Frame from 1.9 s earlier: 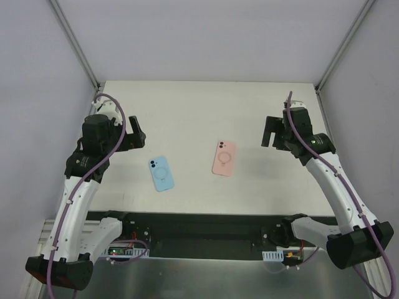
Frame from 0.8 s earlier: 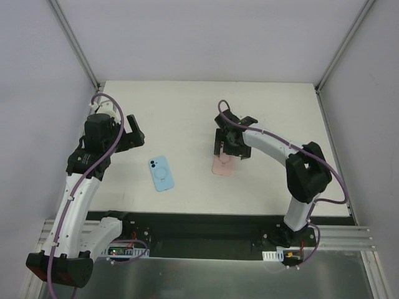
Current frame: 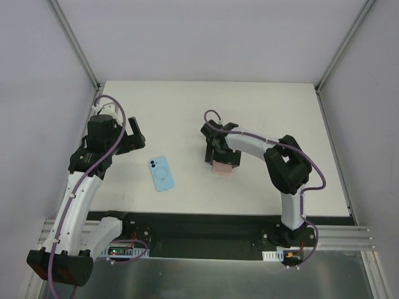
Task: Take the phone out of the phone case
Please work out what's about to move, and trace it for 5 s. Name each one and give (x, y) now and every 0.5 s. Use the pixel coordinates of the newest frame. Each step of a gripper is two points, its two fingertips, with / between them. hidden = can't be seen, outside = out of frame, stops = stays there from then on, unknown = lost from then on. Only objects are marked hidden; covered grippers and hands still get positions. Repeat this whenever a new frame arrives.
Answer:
pink phone case: (224, 158) (224, 158) (224, 160) (212, 164) (206, 167) (202, 168) (192, 165) (190, 164) (190, 164) (190, 165) (209, 153)
silver phone with black screen: (224, 158) (224, 158) (224, 160) (212, 164) (206, 167) (202, 168) (192, 165) (190, 164) (190, 164) (190, 165) (209, 153)
robot's left gripper: (121, 143)/(144, 138) (122, 143)/(144, 138) (141, 152)/(161, 146) (170, 160)/(184, 148) (193, 161)/(204, 151) (199, 157)/(200, 156) (191, 161)/(192, 160) (189, 160)/(190, 159) (189, 160)/(190, 159) (188, 159)/(189, 158) (180, 151)/(193, 137)
robot's right gripper: (214, 163)/(233, 166) (215, 164)/(233, 167) (216, 165)/(232, 167) (206, 171)/(222, 171) (199, 175)/(213, 174) (201, 175)/(218, 172) (197, 175)/(207, 167) (197, 186)/(202, 181) (197, 188)/(203, 181) (202, 183)/(202, 182) (215, 170)/(216, 169)

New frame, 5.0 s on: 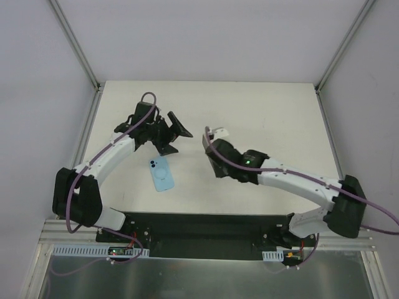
pink phone case: (211, 153) (203, 142) (196, 136) (194, 135) (187, 132) (188, 133) (188, 131) (186, 135) (186, 133) (185, 130) (183, 128)
silver phone with black screen: (211, 153) (203, 142) (196, 136) (194, 135) (187, 132) (188, 133) (188, 131) (186, 135) (186, 133) (185, 130) (183, 128)
robot's left gripper: (179, 149)/(192, 135) (181, 138)/(187, 128) (188, 135)/(188, 127) (189, 131)/(187, 125) (191, 129)/(190, 127) (192, 129)/(191, 128) (191, 128)/(191, 127) (189, 131)/(190, 131) (189, 131)/(189, 130) (187, 128)/(188, 128) (186, 123)/(185, 122)
robot's right gripper: (216, 168)/(218, 167) (213, 154)/(214, 154) (203, 146)/(203, 147) (201, 148)/(201, 149) (195, 146)/(196, 147) (201, 147)/(204, 149) (207, 151)/(216, 152) (205, 150)/(214, 149) (202, 151)/(212, 150) (203, 148)/(213, 147) (211, 160)/(219, 159)

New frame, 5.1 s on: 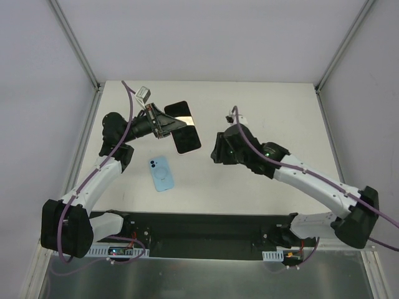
pink phone case: (183, 127) (185, 127) (185, 127) (184, 126) (182, 124) (179, 121) (178, 118) (195, 128) (224, 149) (216, 159) (209, 157)
silver phone with black screen: (183, 127) (185, 127) (185, 127) (184, 126) (182, 124) (179, 120) (178, 117) (194, 128) (222, 149) (215, 159) (208, 157)
robot's left gripper: (186, 123)/(185, 123) (188, 123)/(187, 122) (188, 122)/(187, 121) (187, 122)/(187, 121) (185, 120)/(185, 119) (183, 118)/(183, 117) (183, 115)/(183, 114) (195, 142)/(198, 133) (196, 158)/(205, 149) (200, 170)/(211, 162) (197, 172)/(208, 167)
robot's right gripper: (213, 155)/(221, 155) (209, 142)/(218, 143) (205, 143)/(213, 145) (203, 144)/(211, 145) (194, 141)/(201, 143) (187, 138)/(190, 141) (184, 134)/(185, 135) (204, 136)/(205, 136) (229, 162)/(230, 162) (219, 172)/(220, 171) (208, 170)/(209, 170)

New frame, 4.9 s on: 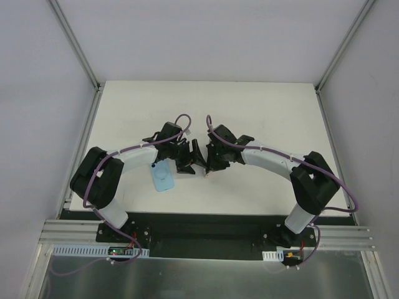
pink phone case: (209, 157) (209, 157) (209, 156) (208, 156) (208, 156) (209, 156) (214, 158) (216, 148) (225, 162) (246, 156) (277, 153)
silver phone with black screen: (208, 157) (208, 157) (208, 156) (204, 155) (204, 155) (204, 156) (209, 158) (209, 149) (198, 153) (182, 146) (164, 142)
robot's left gripper: (197, 172)/(208, 166) (203, 169)/(208, 167) (205, 168)/(207, 168) (198, 167)/(200, 167) (200, 167)/(202, 167) (203, 165)/(204, 165) (207, 166)/(208, 166) (208, 157)/(209, 157) (200, 160)/(201, 160) (182, 153)/(183, 153) (166, 149)/(167, 149)
robot's right gripper: (208, 170)/(209, 170) (209, 171)/(210, 171) (210, 170)/(211, 170) (205, 170)/(206, 169) (207, 170)/(208, 170) (207, 170)/(209, 170) (215, 171)/(216, 171) (218, 161)/(219, 161) (238, 167)/(239, 166) (255, 167)/(256, 167) (281, 157)/(282, 158)

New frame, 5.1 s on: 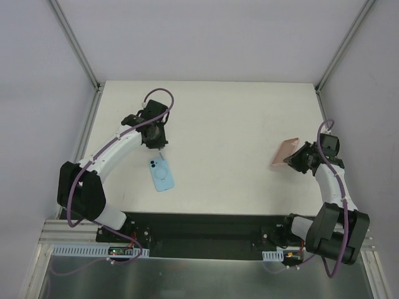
pink phone case: (285, 153) (299, 139) (306, 124) (304, 131) stops
silver phone with black screen: (159, 141) (154, 141) (145, 138) (134, 132) stops
phone in light blue case: (161, 174) (161, 174) (161, 174) (161, 174) (161, 174) (161, 174) (161, 174) (161, 174) (162, 167) (171, 160) (177, 159)
robot's left gripper: (162, 146)/(163, 146) (156, 145)/(157, 145) (143, 142)/(144, 142) (132, 135)/(133, 135) (131, 134)/(147, 133) (142, 162)/(163, 157) (153, 181)/(174, 176) (154, 181)/(171, 177) (154, 175)/(169, 171) (166, 168)/(181, 164) (173, 167)/(187, 163)
robot's right gripper: (286, 160)/(286, 161) (298, 151)/(299, 152) (295, 131)/(303, 147) (261, 144)/(274, 156) (244, 169)/(263, 176) (225, 171)/(245, 173) (224, 171)/(244, 173) (223, 173)/(243, 174) (219, 174)/(239, 175) (198, 157)/(213, 166) (180, 141)/(191, 151)

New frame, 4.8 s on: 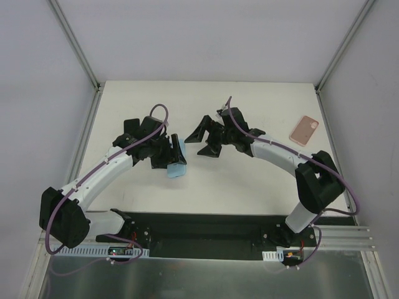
phone in light blue case: (176, 159) (178, 159) (199, 160) (210, 167) (216, 167) (216, 166) (213, 166) (200, 165) (206, 152) (209, 139) (207, 137)
robot's left gripper: (171, 166)/(185, 162) (173, 167)/(187, 164) (175, 166)/(194, 167) (193, 167)/(210, 175) (202, 167)/(217, 176) (210, 169)/(217, 174) (209, 171)/(210, 172) (191, 171)/(193, 171) (196, 157)/(197, 157) (199, 146)/(199, 146) (197, 149)/(198, 147)
robot's right gripper: (186, 142)/(198, 152) (178, 154)/(179, 155) (199, 155)/(200, 156) (212, 163)/(214, 164) (219, 163)/(220, 163) (220, 161)/(221, 162) (215, 160)/(227, 165) (223, 146)/(235, 152) (214, 148)/(221, 154) (210, 138)/(211, 141) (208, 136)/(208, 137)

